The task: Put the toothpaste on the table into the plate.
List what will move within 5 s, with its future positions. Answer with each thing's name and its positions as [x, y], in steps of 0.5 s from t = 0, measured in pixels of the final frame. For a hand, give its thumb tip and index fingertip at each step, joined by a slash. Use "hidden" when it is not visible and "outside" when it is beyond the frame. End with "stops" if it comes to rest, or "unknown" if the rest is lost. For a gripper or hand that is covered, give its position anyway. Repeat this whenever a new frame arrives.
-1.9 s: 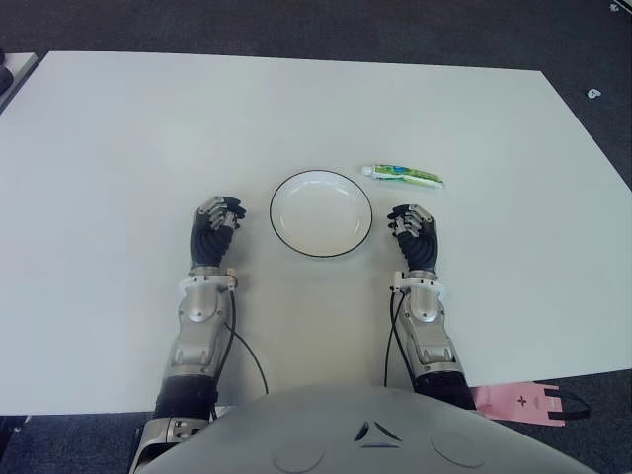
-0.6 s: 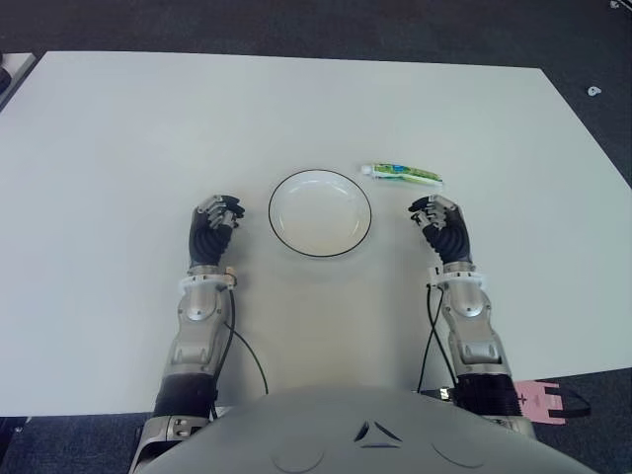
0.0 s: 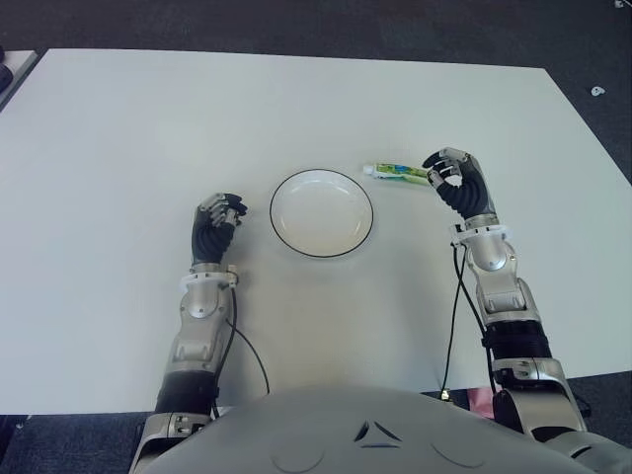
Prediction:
right robot hand: [431, 172]/[424, 165] [440, 156]/[432, 149] [428, 144]/[424, 123] [415, 138]/[413, 109] [406, 144]/[403, 120] [405, 157]/[401, 136] [403, 169]/[399, 152] [401, 178]/[397, 162] [399, 181]/[396, 164] [397, 185]/[395, 165] [394, 189]/[393, 166]

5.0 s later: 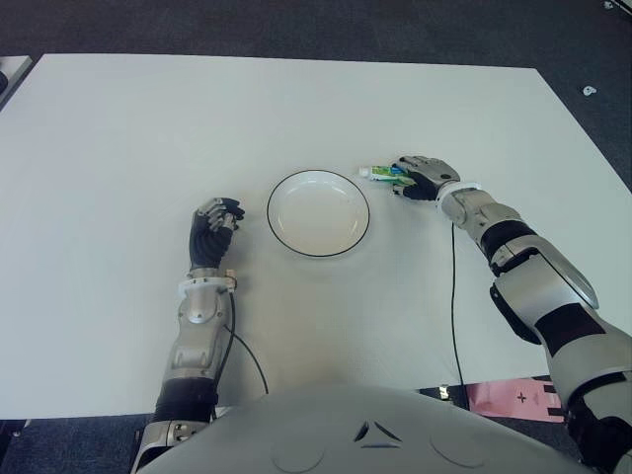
green and white toothpaste tube: [403, 175] [403, 175] [413, 171] [415, 171] [416, 172] [417, 172] [418, 168] [393, 152] [367, 135] [342, 148] [326, 179]
right robot hand: [394, 189]/[393, 166] [392, 187]/[392, 164] [407, 178]/[402, 162] [407, 177]/[403, 161] [408, 176]/[404, 160] [410, 175]/[406, 159] [411, 171]/[408, 154] [389, 155]/[384, 135] [366, 138]/[360, 117] [342, 152]/[332, 130] [327, 183]/[313, 163]

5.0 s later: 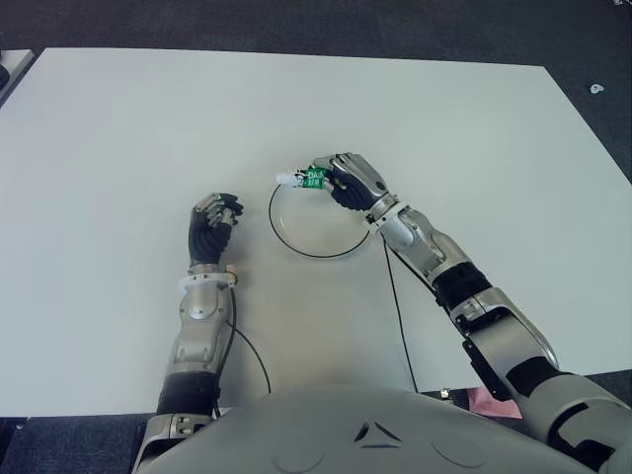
green and white toothpaste tube: [326, 179] [325, 188] [324, 197] [323, 201] stops
right robot hand: [327, 183]/[313, 163] [325, 202]/[311, 171] [323, 221]/[309, 179] [322, 237]/[305, 187] [325, 238]/[311, 182] [336, 228]/[332, 166] [349, 210]/[355, 166] [394, 193]/[385, 178] [408, 201]/[399, 190] [407, 208]/[397, 200] [409, 204]/[399, 198]

